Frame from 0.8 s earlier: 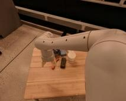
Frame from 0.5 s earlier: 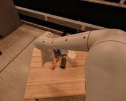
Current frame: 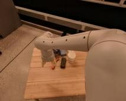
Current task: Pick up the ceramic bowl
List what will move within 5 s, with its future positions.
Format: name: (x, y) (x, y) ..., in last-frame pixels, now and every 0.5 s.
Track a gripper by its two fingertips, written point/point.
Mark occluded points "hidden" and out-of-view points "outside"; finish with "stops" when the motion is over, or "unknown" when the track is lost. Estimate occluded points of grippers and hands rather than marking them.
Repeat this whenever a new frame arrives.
robot's right gripper: (44, 67)/(56, 65) (44, 67)/(56, 65) (44, 67)/(56, 65) (44, 65)/(57, 64) (49, 51)/(60, 50) (48, 49)/(58, 47) (48, 50)/(58, 49) (51, 51)/(60, 52) (51, 53)/(60, 54) (53, 54)/(61, 55) (53, 56)/(60, 56)

